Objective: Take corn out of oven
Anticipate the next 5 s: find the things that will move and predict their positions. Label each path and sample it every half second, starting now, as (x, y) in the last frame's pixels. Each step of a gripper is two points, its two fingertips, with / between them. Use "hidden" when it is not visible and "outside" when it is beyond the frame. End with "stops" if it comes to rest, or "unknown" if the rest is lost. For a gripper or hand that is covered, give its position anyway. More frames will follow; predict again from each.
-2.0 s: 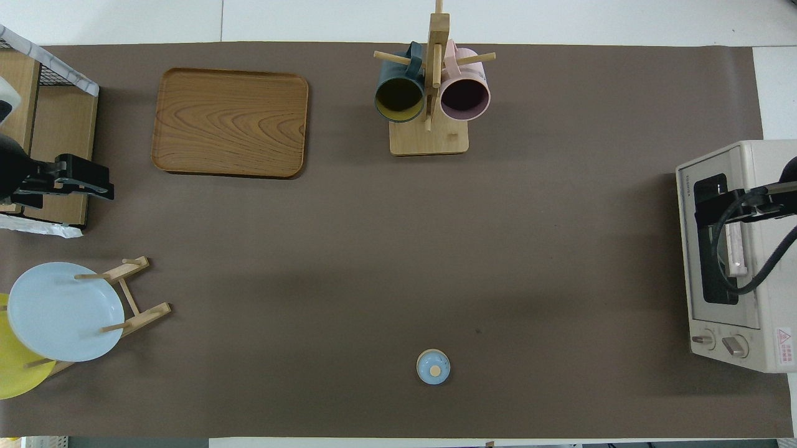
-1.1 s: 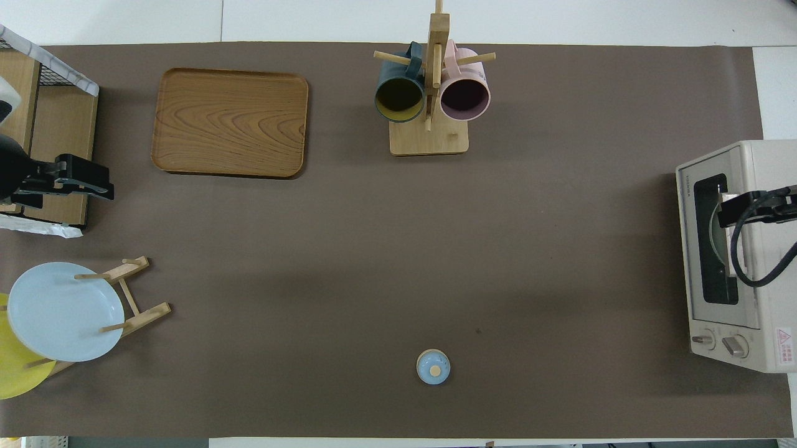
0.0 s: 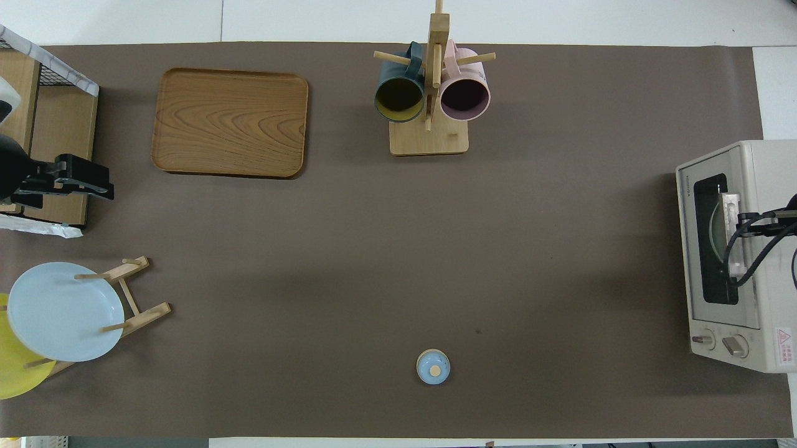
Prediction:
toaster oven door: (717, 240) (717, 240) (695, 240) (679, 240) (658, 242) (649, 244) stops
light green plate: (753, 234) (753, 234) hidden hidden hidden hidden hidden hidden (707, 231) stops
robot's right gripper: (743, 229)/(742, 229) (735, 231)/(735, 231) (707, 232)/(707, 232) (651, 233)/(651, 233) (613, 232)/(613, 232) (601, 233)/(601, 233) (601, 228)/(601, 228) (623, 219)/(610, 220) (649, 234)/(632, 232) (667, 239)/(650, 236) (664, 241)/(648, 239)

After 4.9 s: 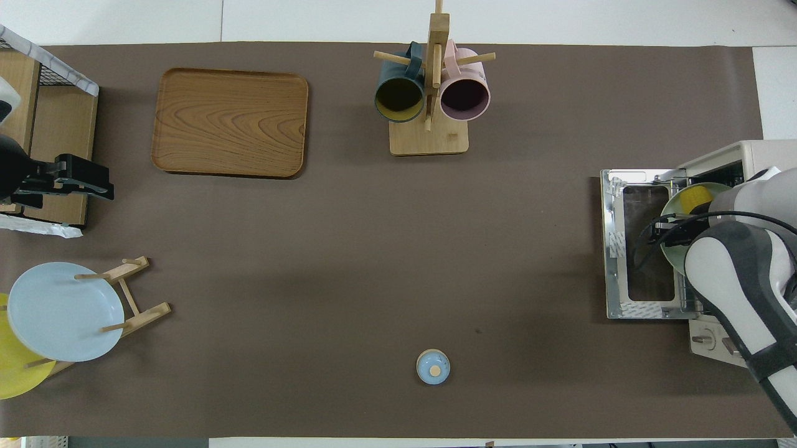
light green plate: (707, 231) (699, 232) (694, 233) hidden (466, 246) (421, 248) (399, 254) stops
yellow corn cob: (702, 230) (697, 232) (694, 233) hidden (474, 249) (432, 250) (405, 255) hidden (398, 256) stops
robot's left gripper: (106, 190)/(38, 199) (106, 190)/(38, 199) (105, 190)/(37, 199) (104, 190)/(36, 199) (104, 190)/(36, 199) (104, 190)/(36, 199) (105, 191)/(38, 201) (121, 192)/(55, 199) (237, 216)/(179, 212) (374, 254)/(324, 242) (417, 256)/(375, 242)
robot's right gripper: (666, 240)/(649, 238) (662, 241)/(658, 241) (630, 235)/(629, 236) (533, 232)/(531, 232) (414, 242)/(413, 242) (373, 244)/(371, 244) (360, 239)/(343, 234) (419, 210)/(413, 209) (533, 241)/(531, 241) (590, 244)/(590, 244) (601, 243)/(601, 243)

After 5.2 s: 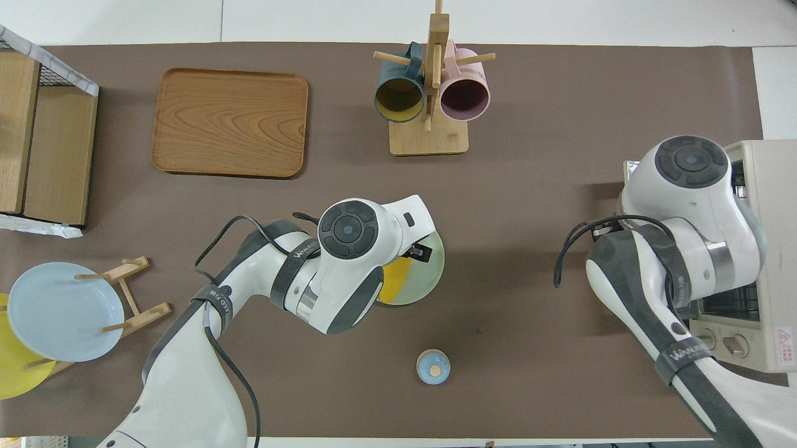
toaster oven door: (656, 241) (708, 240) (717, 240) stops
yellow corn cob: (398, 256) (393, 254) (318, 197) (242, 157) (220, 121) stops
robot's left gripper: (416, 248)/(374, 234) (409, 246)/(385, 238) (354, 191)/(327, 187) (237, 128)/(210, 129) (230, 106)/(206, 108) (237, 113)/(199, 113) (196, 107)/(149, 108) (108, 141)/(45, 148) (28, 208)/outside (62, 192)/outside (58, 189)/outside
robot's right gripper: (620, 241)/(620, 241) (731, 236)/(730, 236) (771, 226)/(770, 226) (741, 217)/(729, 218) (727, 218)/(709, 218) (754, 213)/(688, 215) (767, 211)/(697, 211) (773, 210)/(703, 211) stops

